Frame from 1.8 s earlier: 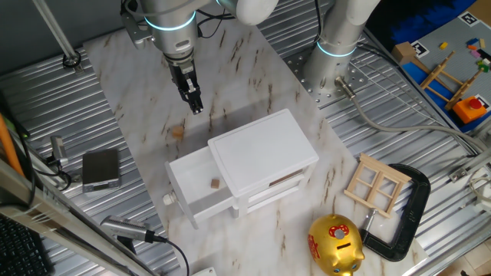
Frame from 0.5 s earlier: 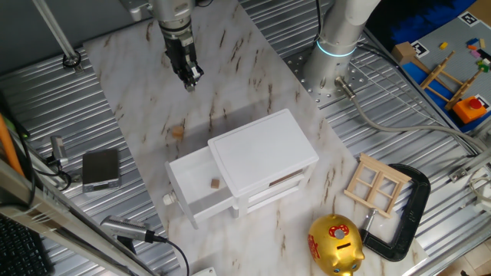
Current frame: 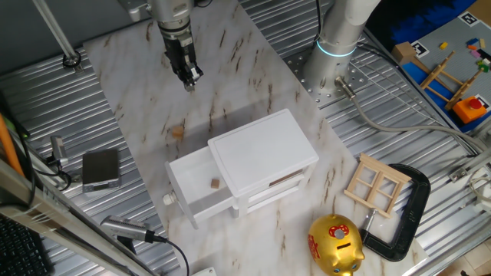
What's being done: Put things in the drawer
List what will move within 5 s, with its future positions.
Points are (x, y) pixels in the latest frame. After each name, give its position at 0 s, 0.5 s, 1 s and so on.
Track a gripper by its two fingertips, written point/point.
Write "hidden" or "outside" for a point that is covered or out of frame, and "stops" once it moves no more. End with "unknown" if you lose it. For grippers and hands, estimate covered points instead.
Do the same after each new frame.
gripper: (189, 89)/(189, 89) (189, 89)/(189, 89) (189, 89)/(189, 89) (190, 89)/(190, 89) (189, 89)/(189, 89) (190, 89)/(190, 89) (189, 89)/(189, 89) (188, 91)/(188, 91) (180, 103)/(180, 103) (174, 111)/(174, 111) (169, 117)/(169, 117)

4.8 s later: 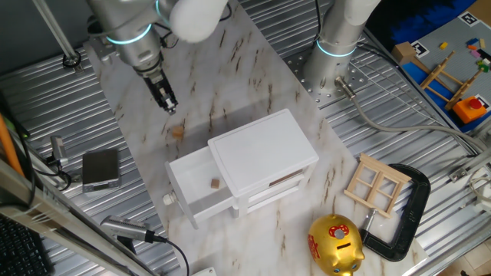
gripper: (172, 114)/(172, 114) (169, 118)/(169, 118) (170, 122)/(170, 122) (176, 123)/(176, 123) (176, 123)/(176, 123) (175, 123)/(175, 123) (174, 123)/(174, 123) (174, 123)/(174, 123) (174, 123)/(174, 123) (174, 123)/(174, 123) (177, 129)/(166, 127)

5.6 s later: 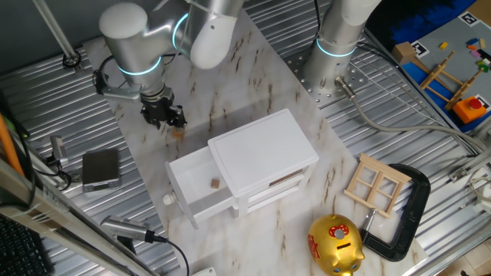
larger wooden cube: (177, 133) (177, 133) (177, 133) (177, 133) (177, 133) (177, 132) (177, 126) (173, 117) (170, 109) stops
gripper: (179, 132)/(161, 130) (183, 134)/(166, 132) (186, 135)/(168, 132) (184, 136)/(169, 134) (181, 136)/(172, 134) (181, 134)/(173, 133) (182, 130)/(174, 128) (176, 118)/(168, 116) (174, 111)/(166, 108) stops

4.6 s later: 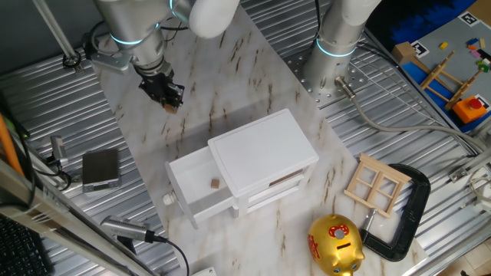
larger wooden cube: (171, 107) (171, 107) (173, 105) (181, 106) (186, 108) (187, 109) (188, 111) (189, 119) (191, 131) (192, 143) (193, 148)
gripper: (175, 110)/(166, 108) (175, 110)/(167, 107) (174, 110)/(167, 107) (184, 105)/(176, 101) (188, 110)/(180, 105) (188, 110)/(179, 106) (190, 110)/(182, 106) (192, 124)/(184, 118) (195, 143)/(187, 137) stops

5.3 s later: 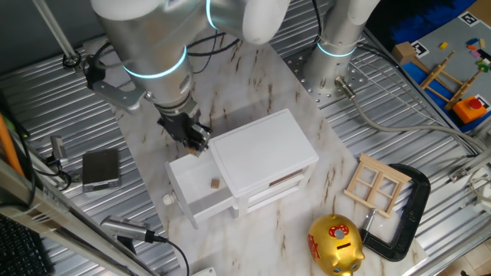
larger wooden cube: (194, 150) (200, 171) (201, 177) (202, 178) (201, 178) (201, 179) (201, 180) (201, 180) (201, 180) (202, 182) (202, 185)
gripper: (199, 154)/(190, 149) (205, 175)/(196, 169) (205, 180)/(196, 175) stops

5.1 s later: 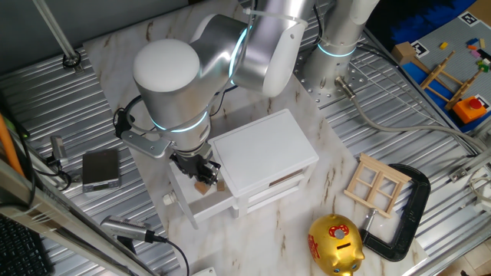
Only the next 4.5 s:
gripper: (205, 182)/(196, 178) (205, 182)/(196, 178) (205, 182)/(196, 178) (205, 182)/(196, 178) (207, 174)/(200, 171) (207, 175)/(200, 171) (207, 167)/(200, 163) (204, 151)/(197, 148) (200, 141)/(200, 140) (200, 140)/(200, 140)

